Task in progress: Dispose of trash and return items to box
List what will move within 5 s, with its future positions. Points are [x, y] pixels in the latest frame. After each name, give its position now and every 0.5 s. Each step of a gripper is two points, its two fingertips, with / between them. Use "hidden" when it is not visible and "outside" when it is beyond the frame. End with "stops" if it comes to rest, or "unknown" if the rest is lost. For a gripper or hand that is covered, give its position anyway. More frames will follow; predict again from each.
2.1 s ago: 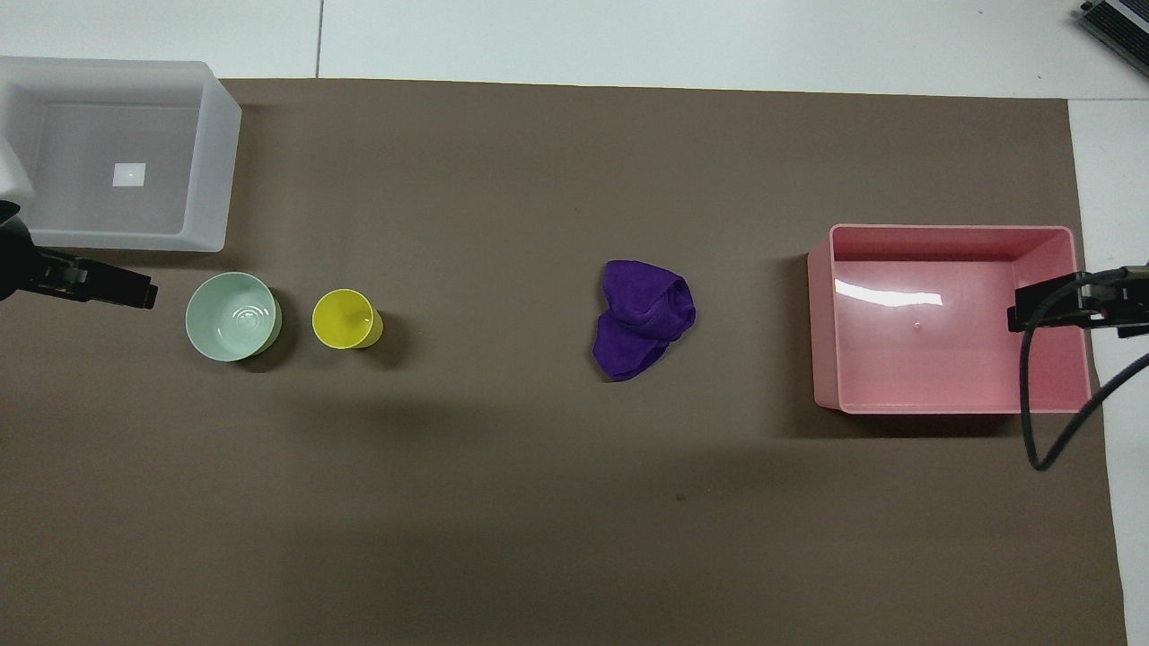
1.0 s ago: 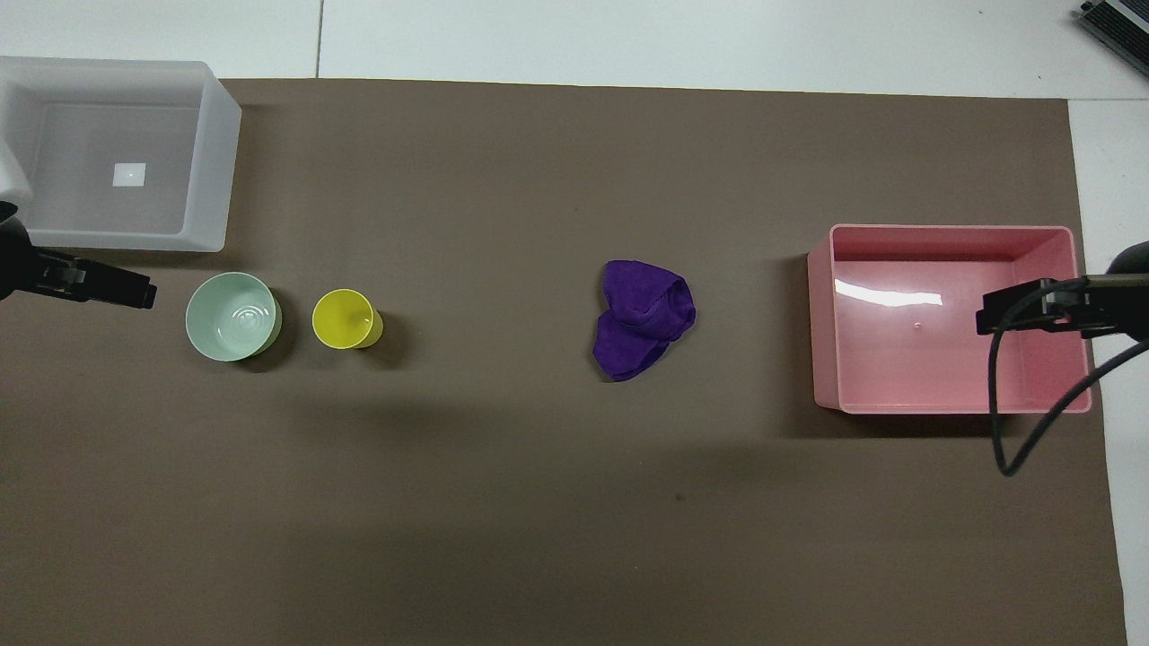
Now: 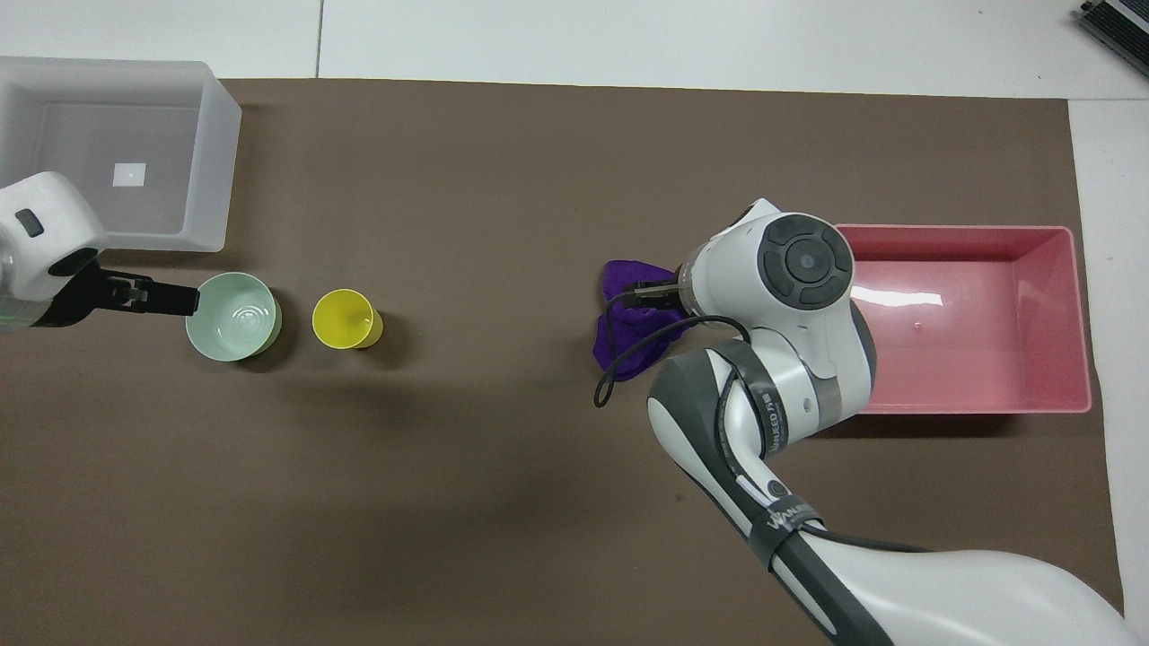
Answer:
pale green bowl: [233, 318] [233, 318] [233, 318] [248, 310] [233, 272] [175, 202] [104, 138] [100, 127] [122, 146] [138, 165] [138, 165]
crumpled purple cloth: [643, 318] [643, 318] [643, 319] [668, 307] [776, 280] [935, 278] [943, 305] [922, 325] stops
robot's left gripper: [184, 298]/[101, 285] [212, 305]/[140, 299] [250, 314]/[186, 308] [233, 308]/[218, 306] [198, 277]/[195, 277] [146, 203]/[143, 202] [49, 130]/[46, 130] [48, 121]/[45, 121] [97, 161]/[85, 161] [101, 156]/[42, 158] [208, 225]/[131, 215]
robot's right gripper: [706, 296]/[640, 298] [677, 307]/[617, 312] [654, 310]/[640, 311] [664, 300]/[654, 300] [781, 266]/[770, 264] [973, 269]/[961, 268] [969, 296]/[959, 295] [936, 325]/[926, 325] [960, 311]/[909, 309] [944, 296]/[875, 292] [1040, 283]/[953, 279]

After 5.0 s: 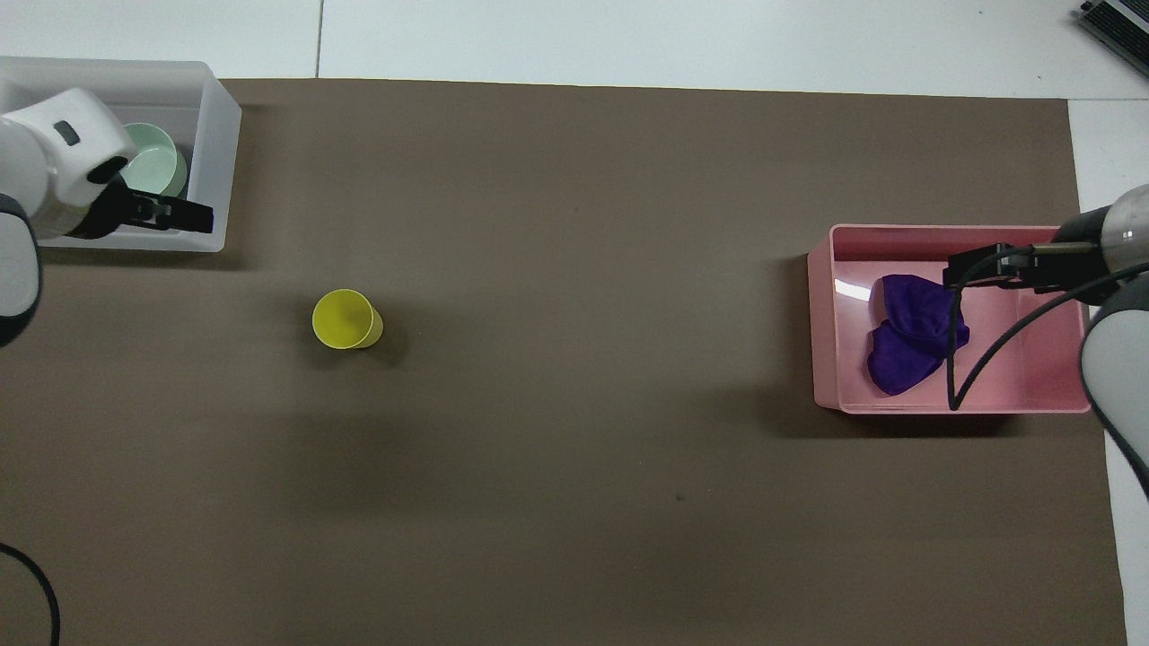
yellow cup: [347, 319] [347, 319] [347, 319] [338, 309] [255, 230] [139, 155] [72, 137] [101, 136] [127, 149] stops
robot's left gripper: [203, 222]/[124, 212] [317, 287]/[249, 276] [328, 313]/[270, 304] [316, 307]/[313, 307] [231, 232]/[228, 232] [103, 154]/[100, 155] [33, 140]/[31, 141] [72, 141]/[69, 141] [108, 155]/[95, 159] [114, 149]/[53, 151] [160, 225]/[84, 209]
robot's right gripper: [1037, 283]/[950, 280] [1105, 294]/[1007, 290] [1117, 323]/[1014, 314] [1132, 324]/[1027, 318] [1134, 324]/[1028, 320] [1122, 327]/[1017, 317] [1110, 333]/[1007, 323] [1111, 337]/[1008, 327] [1118, 339]/[1013, 328] stops

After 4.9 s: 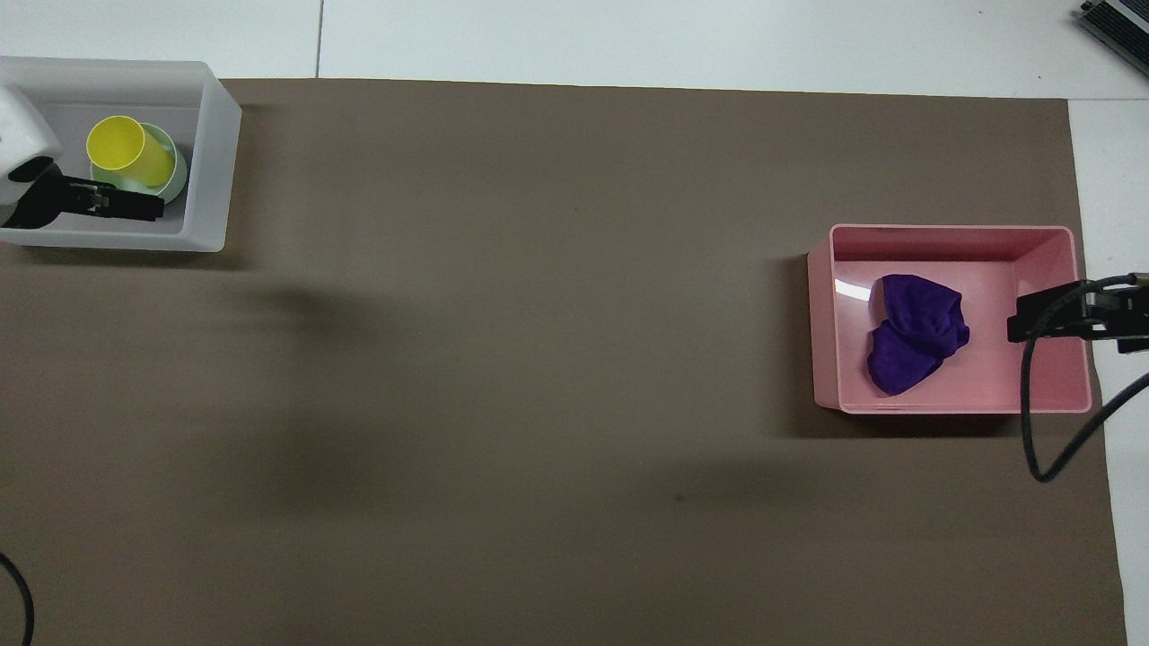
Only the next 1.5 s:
robot's left gripper: [150, 205]/[73, 192] [169, 289]/[85, 266] [138, 294]/[45, 273] [141, 293]/[48, 277]

